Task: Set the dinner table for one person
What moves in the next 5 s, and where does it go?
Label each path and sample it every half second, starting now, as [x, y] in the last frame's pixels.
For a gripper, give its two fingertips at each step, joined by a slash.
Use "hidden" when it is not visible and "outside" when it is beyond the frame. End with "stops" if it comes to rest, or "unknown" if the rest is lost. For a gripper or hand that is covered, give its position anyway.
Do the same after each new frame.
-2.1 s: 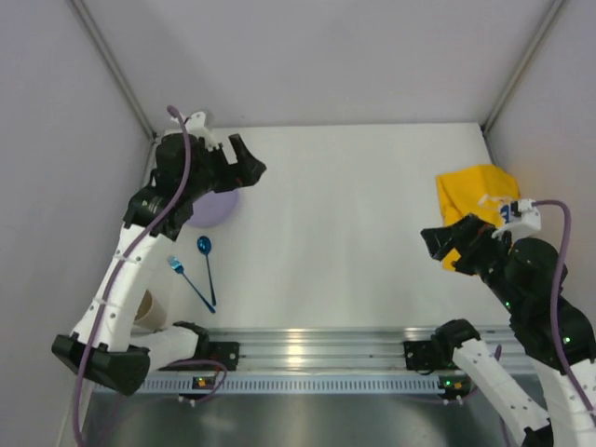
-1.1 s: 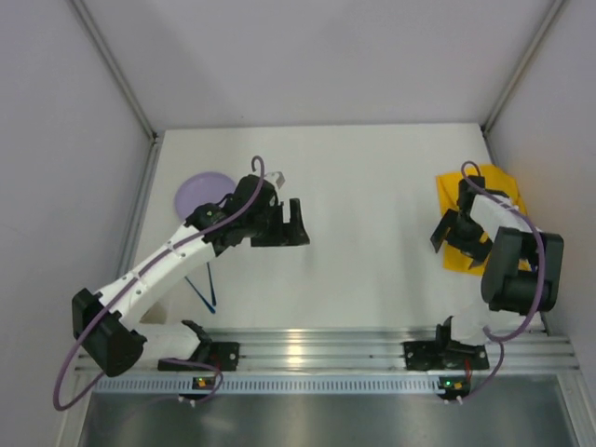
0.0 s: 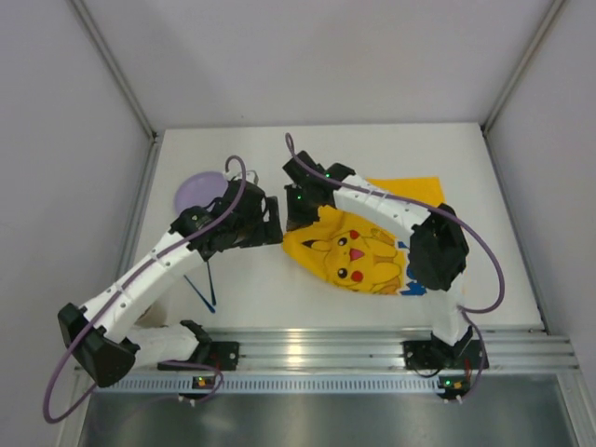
yellow Pikachu placemat: [377, 237] [354, 243] [354, 243] [354, 243] [354, 243] [354, 243] [342, 235] [327, 225] stops
blue spoon: [208, 266] [208, 266] [208, 266] [208, 266] [208, 266] [208, 266] [208, 266] [208, 266] [208, 266] [210, 272] [217, 288]
robot's left gripper: [250, 239]/[281, 236] [269, 227]/[301, 224] [358, 217]/[380, 219] [324, 220]/[341, 223] [280, 194]/[300, 197] [305, 203]/[316, 205] [286, 192]/[286, 192] [218, 177]/[248, 172] [216, 200]/[243, 196] [228, 208]/[238, 209] [225, 204]/[225, 204]
robot's right gripper: [289, 229]/[292, 229] [295, 230]/[327, 232] [374, 223]/[403, 238] [382, 244]/[415, 254] [384, 259]/[416, 268] [388, 270]/[420, 280] [388, 274]/[421, 283] [387, 274]/[420, 282] [385, 266]/[417, 272] [382, 266]/[415, 273] [382, 261]/[415, 269]

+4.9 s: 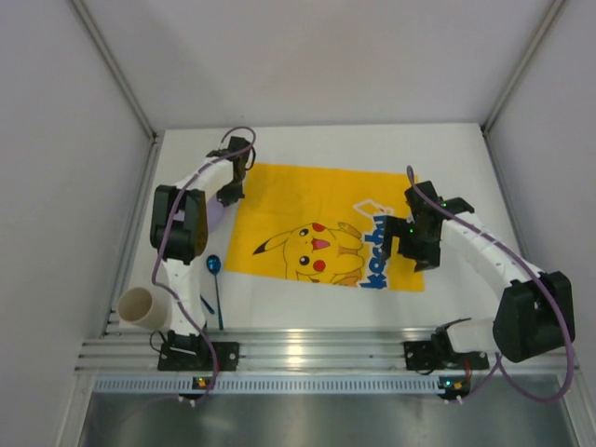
purple plate: [195, 207] [227, 183] [327, 213] [323, 215] [323, 215] [322, 216] [317, 219] stops
robot's left gripper: [226, 204]/[226, 204] [260, 172]/[260, 172] [360, 219]/[360, 219] [334, 220]/[361, 232] [249, 203]/[279, 200] [259, 209]/[286, 205] [248, 227]/[275, 221] [226, 208]/[257, 198] [195, 215]/[226, 199] [167, 244]/[195, 219] [139, 299]/[159, 269]
robot's right gripper: [382, 261]/[415, 269] [386, 261]/[419, 268] [399, 257]/[432, 267] [401, 268]/[434, 278] [397, 269]/[430, 279] [395, 270]/[428, 279] [395, 269]/[427, 278] [331, 244]/[363, 236] [271, 274]/[297, 257] [262, 252]/[289, 243] [300, 258]/[328, 253]

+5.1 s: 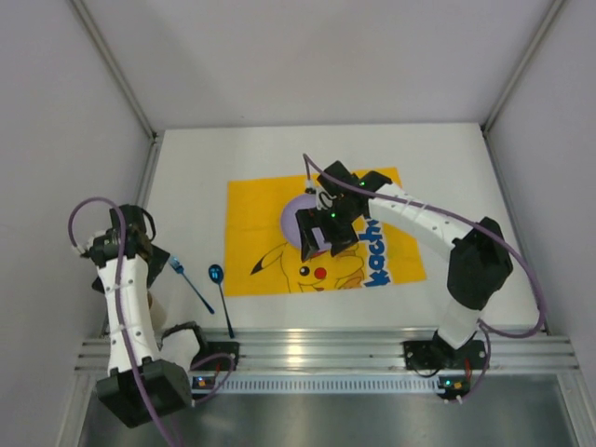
beige cup: [142, 308] [142, 307] [146, 303] [187, 241] [293, 168] [363, 168] [363, 178] stops
robot's left gripper: [138, 304]/[157, 273] [146, 305]/[164, 276] [153, 283]/[153, 283] [152, 236]/[152, 236] [322, 137]/[322, 137] [376, 172]/[376, 172] [367, 180]/[372, 182] [367, 172]/[386, 180] [256, 162]/[277, 155] [201, 285]/[216, 270] [223, 297]/[233, 290]
robot's right gripper: [303, 260]/[331, 255] [314, 266]/[341, 261] [324, 260]/[352, 257] [344, 242]/[373, 244] [375, 241]/[405, 249] [387, 261]/[419, 271] [391, 264]/[424, 272] [394, 262]/[427, 270] [389, 260]/[422, 269] [376, 250]/[408, 257] [377, 250]/[409, 257]

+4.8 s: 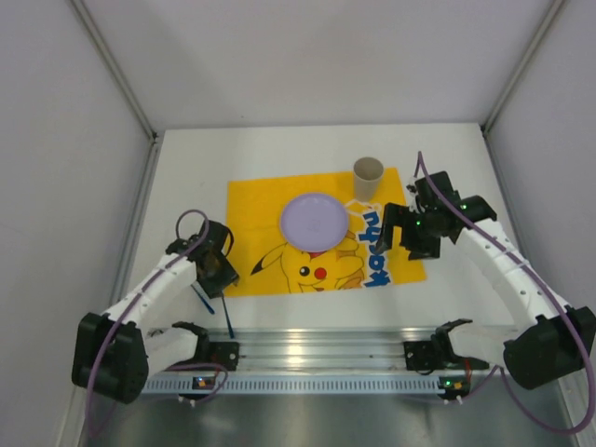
blue spoon: [222, 297] [222, 297] [223, 295] [225, 280] [226, 263] [223, 286] [207, 302] [204, 302] [207, 292] [203, 240] [264, 223]
robot's left gripper: [222, 293]/[234, 285] [215, 296]/[226, 287] [220, 293]/[222, 291] [219, 287]/[219, 287] [221, 246]/[221, 246] [219, 263]/[233, 256] [211, 288]/[221, 281] [194, 290]/[201, 283] [199, 276]/[199, 276] [200, 226]/[200, 225] [267, 195]/[268, 195]
robot's right gripper: [376, 250]/[408, 257] [380, 254]/[412, 260] [381, 257]/[414, 261] [382, 257]/[415, 262] [380, 256]/[412, 261] [378, 260]/[410, 266] [379, 262]/[411, 268] [380, 265]/[412, 271] [381, 270]/[413, 276] [371, 262]/[403, 268] [299, 216]/[325, 217]

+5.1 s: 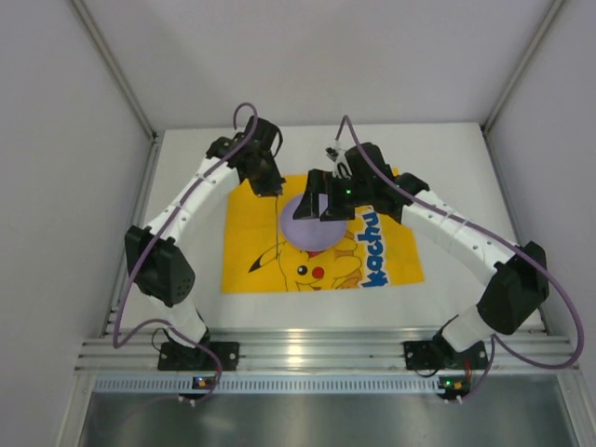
blue spoon: [277, 220] [307, 209] [338, 222] [380, 245] stops
blue fork: [183, 291] [183, 291] [183, 291] [183, 291] [183, 291] [183, 291] [183, 291] [183, 291] [185, 291] [191, 279] [198, 249]
robot's left gripper: [279, 193]/[279, 193] [306, 183]/[307, 183] [287, 202]/[316, 185] [178, 247]/[207, 230] [169, 266]/[198, 249] [165, 268]/[193, 250] [161, 296]/[179, 272] [167, 283]/[180, 264] [172, 281]/[183, 267] [186, 270]/[186, 270] [193, 239]/[193, 239]
robot's right gripper: [293, 217]/[319, 218] [298, 227]/[301, 227] [328, 230]/[329, 230] [381, 256]/[382, 256] [373, 246]/[376, 246] [378, 249]/[396, 250] [384, 234]/[402, 235] [388, 237]/[407, 237] [390, 241]/[409, 242] [392, 240]/[410, 241] [396, 237]/[414, 239]

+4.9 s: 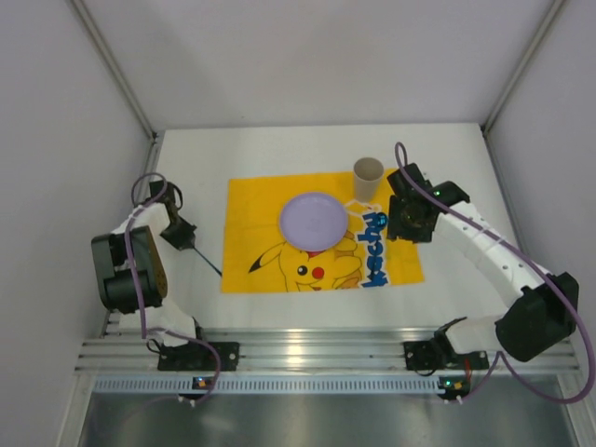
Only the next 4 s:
blue fork: [197, 251] [199, 240] [200, 240] [202, 238] [211, 209] [250, 231] [254, 233] stops
robot's left gripper: [193, 246]/[193, 246] [187, 196]/[187, 196] [195, 249]/[207, 243] [203, 242]/[203, 242] [207, 211]/[207, 211] [254, 232]/[254, 232] [238, 231]/[267, 226] [210, 244]/[242, 236] [198, 245]/[232, 237]
robot's right gripper: [395, 238]/[413, 240] [401, 248]/[419, 252] [403, 247]/[422, 251] [409, 248]/[428, 252] [410, 249]/[429, 253] [409, 251]/[428, 255] [408, 252]/[433, 257] [402, 250]/[434, 257] [420, 250]/[450, 264]

